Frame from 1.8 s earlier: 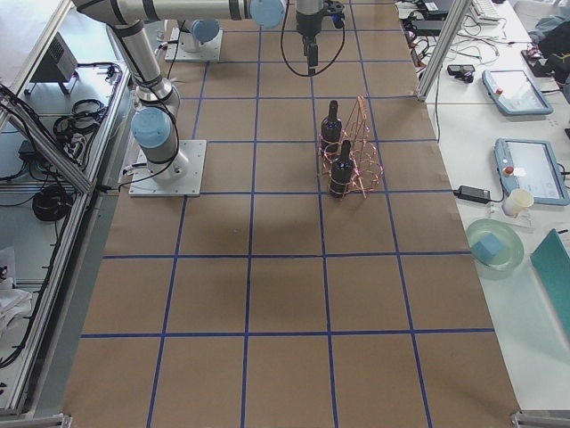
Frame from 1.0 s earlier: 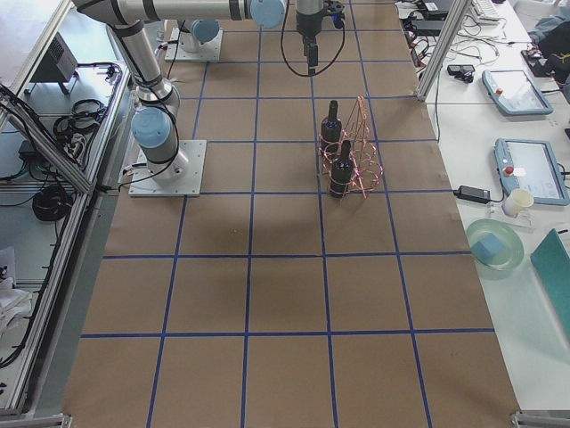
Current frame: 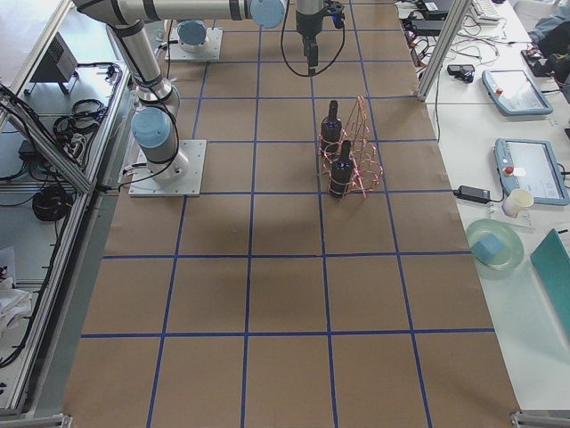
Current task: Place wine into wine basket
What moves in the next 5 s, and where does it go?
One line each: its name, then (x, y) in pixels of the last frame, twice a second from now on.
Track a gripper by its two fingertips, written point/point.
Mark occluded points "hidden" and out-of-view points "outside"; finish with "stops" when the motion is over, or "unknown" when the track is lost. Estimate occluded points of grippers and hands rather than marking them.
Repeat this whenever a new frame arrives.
dark wine bottle: hidden hidden hidden (281, 44) (277, 50) (273, 55) (271, 57) stops
robot's left gripper: outside outside/(296, 3) (286, 13)/(286, 17) (278, 23)/(278, 27) (274, 30)/(274, 34) (273, 34)/(273, 38) (272, 35)/(272, 40) (281, 19)/(281, 31) outside/(300, 4) outside outside
robot's right gripper: (308, 58)/(311, 75) (308, 58)/(312, 75) (308, 58)/(312, 75) (308, 58)/(312, 75) (308, 58)/(311, 75) (307, 58)/(311, 76) (307, 59)/(311, 76) (307, 59)/(310, 77) (306, 60)/(310, 77) (306, 58)/(309, 76) (299, 43)/(301, 59)

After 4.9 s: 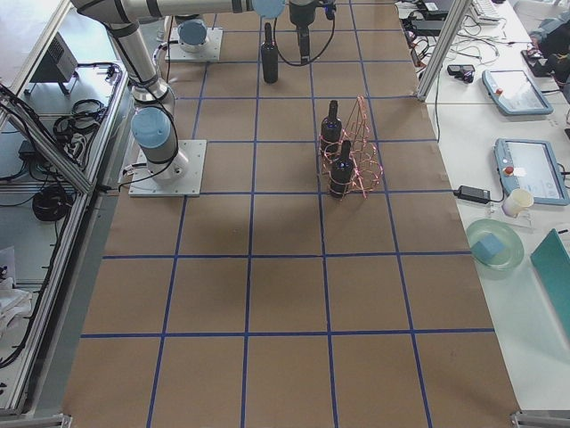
dark wine bottle: (269, 58) (269, 58) (269, 58) (269, 58) (269, 58) (269, 58) (269, 57) (268, 56) (270, 54) (274, 51) (278, 66)
robot's right gripper: (301, 47)/(303, 64) (293, 33)/(293, 49) (289, 24)/(288, 39) (279, 19)/(278, 33) (271, 29)/(270, 42) (269, 30)/(268, 42) (268, 31)/(267, 41) (268, 34)/(267, 40) (269, 31)/(268, 36) (273, 25)/(273, 31) (275, 38)/(275, 44)

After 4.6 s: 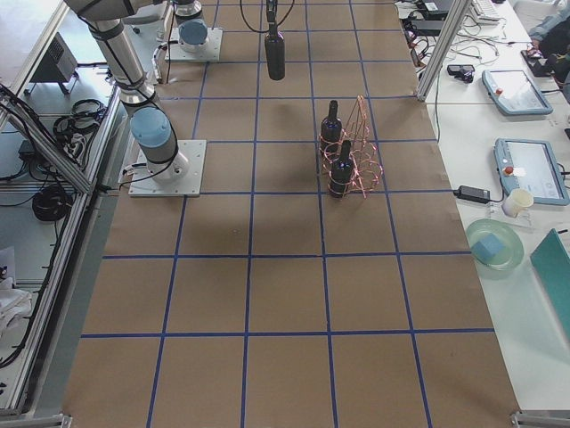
dark wine bottle: (274, 51) (279, 71) (288, 90) (308, 108) (323, 120) (331, 123) (340, 125) (344, 128) (344, 130) (344, 133) (343, 135)
robot's right gripper: (273, 26)/(272, 32) (276, 42)/(276, 49) (283, 64)/(285, 71) (305, 85)/(308, 93) (324, 89)/(327, 97) (338, 94)/(341, 101) (343, 98)/(346, 106) (344, 101)/(346, 108) (346, 105)/(348, 112) stops

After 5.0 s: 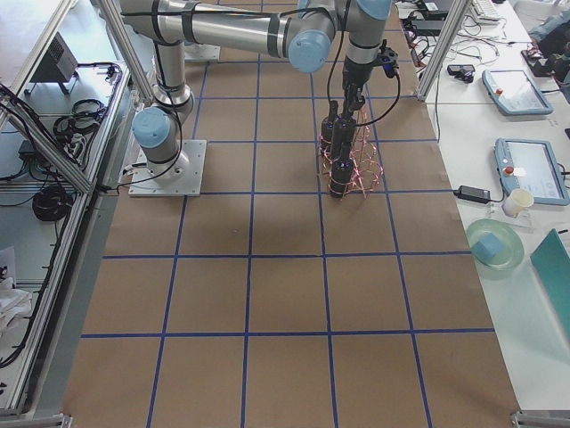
dark wine bottle: (343, 136) (341, 141) (340, 146) (338, 150) stops
robot's right gripper: (346, 109)/(349, 116) (346, 117)/(348, 125) (344, 122)/(346, 130) (343, 127)/(345, 135) (343, 130)/(345, 138) (346, 108)/(352, 128) (330, 58)/(334, 76) (322, 50)/(324, 67) (319, 48)/(321, 66) stops

